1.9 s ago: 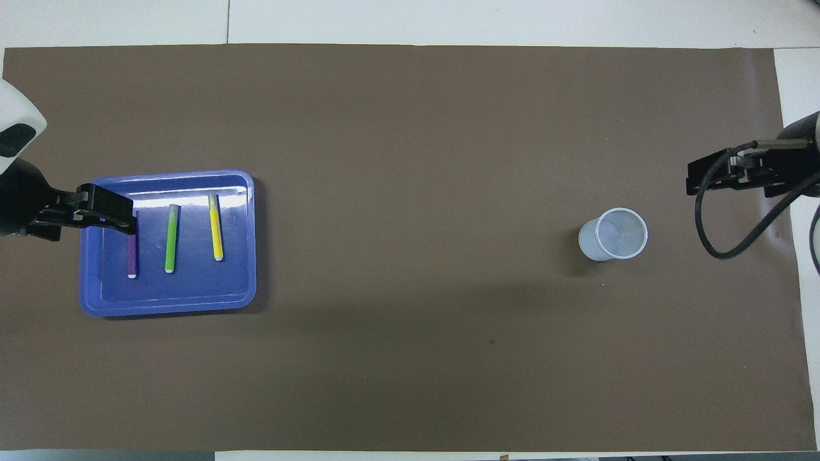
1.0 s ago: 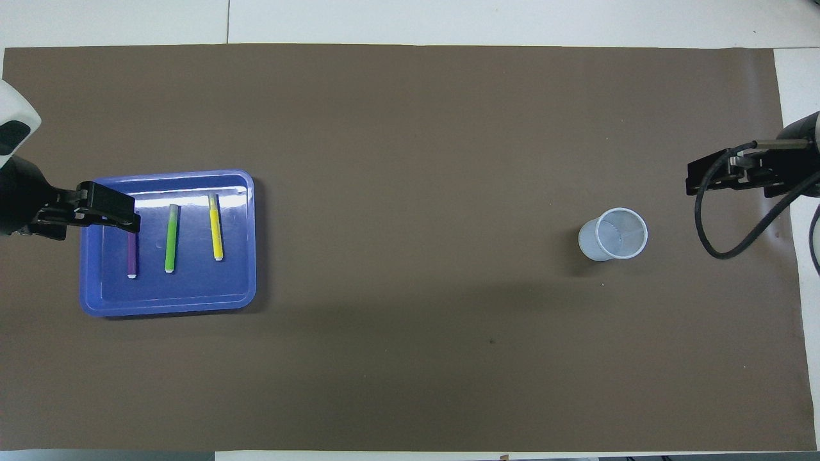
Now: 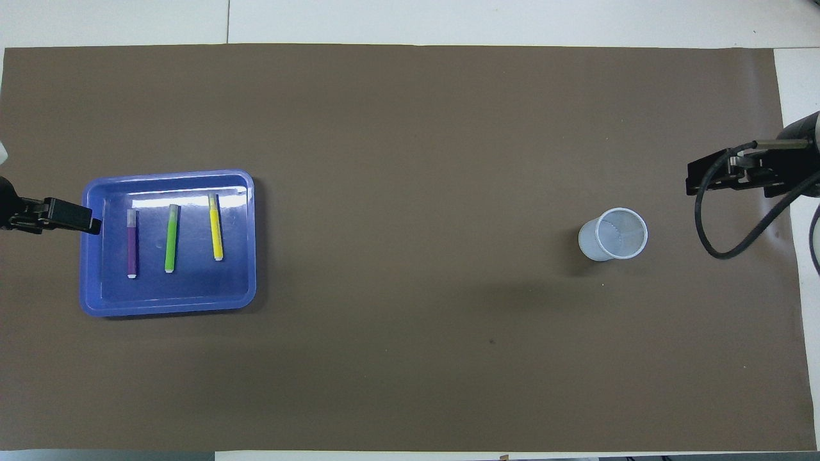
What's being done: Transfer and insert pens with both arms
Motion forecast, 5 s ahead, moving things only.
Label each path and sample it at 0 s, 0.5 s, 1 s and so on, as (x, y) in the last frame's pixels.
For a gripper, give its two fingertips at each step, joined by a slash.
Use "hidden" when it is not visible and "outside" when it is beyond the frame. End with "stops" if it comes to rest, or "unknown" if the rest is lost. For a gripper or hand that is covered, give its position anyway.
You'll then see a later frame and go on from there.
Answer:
purple pen: (132, 243) (132, 243) (132, 243) (132, 243) (132, 243) (127, 244) (120, 246) (119, 247) (153, 239) (236, 218) (341, 209)
robot's left gripper: (102, 224)/(51, 223) (138, 225)/(96, 221) (141, 223)/(104, 218) (142, 223)/(110, 218) (136, 222)/(113, 218) (131, 223)/(124, 221) (130, 223)/(122, 222) (116, 221)/(107, 221) (174, 208)/(166, 214) (250, 196)/(246, 207) (326, 205)/(325, 216)
robot's right gripper: (766, 188)/(693, 187) (766, 188)/(693, 187) (766, 188)/(693, 187) (766, 188)/(693, 187) (763, 188)/(691, 187) (758, 189)/(685, 188) (754, 189)/(682, 189) (745, 189)/(673, 191) (675, 198)/(613, 198) (534, 194)/(475, 174) (450, 217)/(390, 193)

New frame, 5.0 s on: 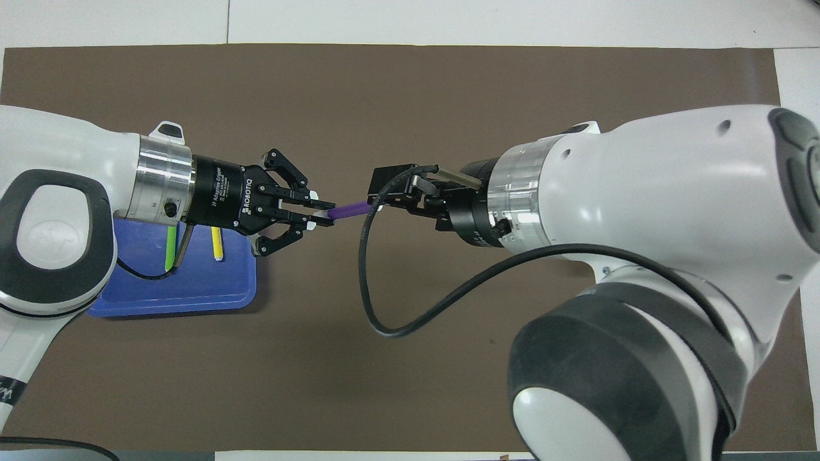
purple pen: (347, 210) (355, 214) (359, 216) (360, 216) (369, 220) (439, 214) (510, 208) (628, 213) (631, 226) (625, 233) (624, 234)
robot's left gripper: (329, 206)/(328, 218) (340, 212)/(340, 222) (344, 217)/(345, 228) (345, 217)/(345, 228) (346, 218)/(347, 229) (336, 189)/(340, 247) (329, 191)/(331, 254) (289, 200)/(275, 258) (204, 218)/(168, 256) (168, 231)/(119, 240) (187, 221)/(145, 221)
robot's right gripper: (446, 218)/(386, 194) (424, 222)/(365, 199) (415, 209)/(360, 191) (395, 204)/(374, 197) (392, 203)/(382, 200) (452, 199)/(441, 197) (580, 194)/(569, 195) (661, 198)/(651, 201) (652, 215)/(643, 218) (643, 222)/(634, 225) (647, 223)/(638, 225)

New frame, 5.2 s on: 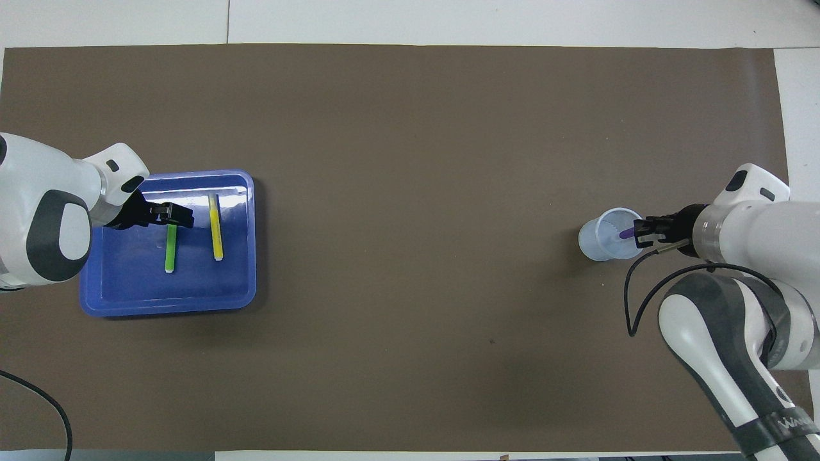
green pen: (172, 238) (171, 238) (166, 239) (159, 240) (151, 241) (154, 239) (208, 222) (277, 197) (354, 205) (387, 223) (389, 224)
robot's left gripper: (188, 220)/(147, 218) (186, 222)/(149, 217) (176, 223)/(158, 220) (170, 222)/(163, 221) (154, 225)/(146, 224) (159, 220)/(150, 222) (221, 203)/(215, 212) (279, 186)/(276, 197) (356, 201)/(355, 213) (380, 223)/(380, 234) (386, 221)/(388, 232)
robot's right gripper: (649, 222)/(636, 226) (676, 213)/(627, 224) (708, 192)/(653, 201) (781, 176)/(712, 183) (788, 191)/(717, 196) (783, 194)/(712, 199) (778, 195)/(707, 199) (752, 192)/(684, 188) (611, 193)/(551, 173) (519, 217)/(459, 189) (458, 229)/(397, 206)

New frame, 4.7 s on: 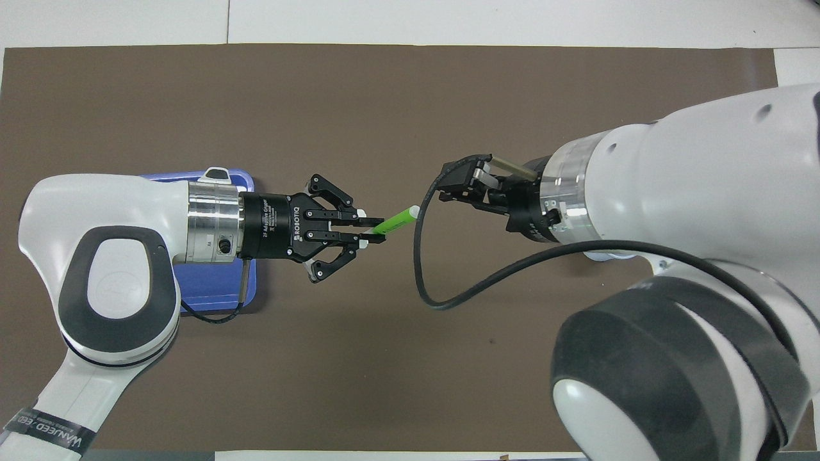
green pen: (389, 224) (389, 224) (388, 223) (390, 220) (402, 217) (465, 214) (602, 223) (632, 230) (628, 242) (622, 252) (615, 249)
robot's left gripper: (384, 222)/(385, 234) (386, 220)/(388, 231) (385, 216)/(387, 227) (385, 215)/(386, 227) (379, 197)/(384, 224) (359, 173)/(374, 237) (323, 173)/(334, 235) (287, 177)/(292, 237) (252, 180)/(242, 237) (217, 202)/(182, 238) (215, 221)/(168, 229)
robot's right gripper: (491, 227)/(431, 201) (452, 230)/(391, 208) (440, 218)/(395, 201) (417, 209)/(405, 205) (425, 204)/(413, 201) (502, 199)/(491, 198) (611, 208)/(600, 210) (647, 221)/(637, 222) (644, 238)/(634, 239) (636, 247)/(627, 248) (646, 247)/(618, 250)

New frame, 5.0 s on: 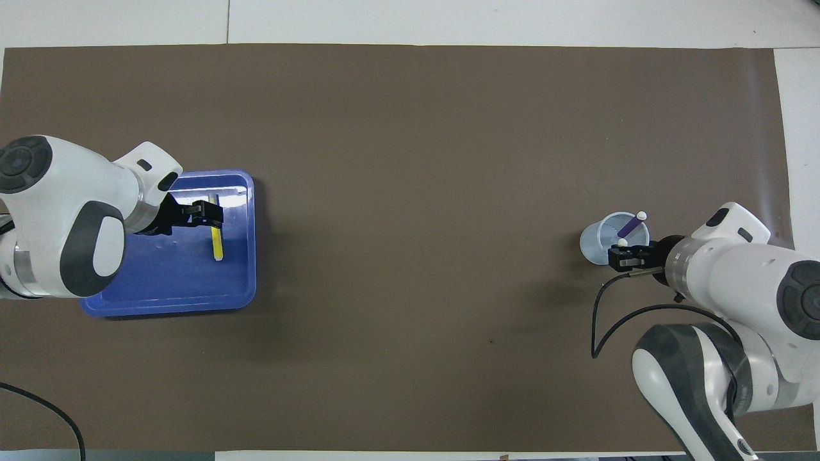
yellow pen: (215, 228) (215, 228) (215, 228) (215, 228) (211, 228) (191, 221) (182, 216) (232, 218) (303, 221) (355, 224) (355, 224)
robot's left gripper: (216, 221)/(170, 228) (228, 224)/(186, 225) (226, 225)/(194, 226) (222, 226)/(200, 226) (214, 226)/(206, 226) (195, 220)/(187, 221) (197, 201)/(189, 206) (258, 184)/(254, 195) (333, 197)/(331, 208) (359, 215)/(358, 227) (359, 215)/(359, 227)
robot's right gripper: (647, 246)/(617, 250) (668, 235)/(616, 241) (720, 211)/(657, 217) (765, 184)/(692, 190) (765, 192)/(692, 198) (759, 192)/(686, 199) (680, 184)/(620, 182) (539, 196)/(483, 170) (442, 215)/(386, 180) (422, 220)/(365, 192) (410, 231)/(354, 207)

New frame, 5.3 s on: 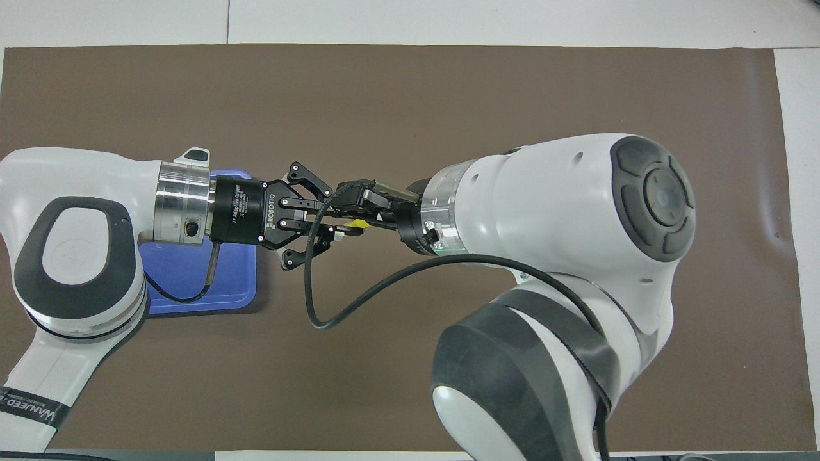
yellow pen: (355, 224) (356, 221) (379, 217) (476, 213) (622, 228) (632, 233) (623, 236) (617, 238) stops
robot's left gripper: (359, 214)/(359, 226) (358, 212)/(358, 224) (351, 187)/(354, 225) (332, 169)/(338, 234) (313, 171)/(312, 237) (284, 160)/(278, 225) (230, 163)/(197, 219) (132, 196)/(64, 220) (104, 243)/(30, 238) (118, 213)/(45, 207) (120, 203)/(49, 198)
robot's right gripper: (402, 230)/(353, 210) (383, 213)/(372, 209) (399, 208)/(387, 204) (516, 204)/(504, 204) (635, 215)/(624, 218) (653, 221)/(643, 225) (657, 218)/(629, 228) (683, 201)/(628, 219) (744, 184)/(676, 198) (766, 187)/(693, 196) (764, 191)/(692, 199)

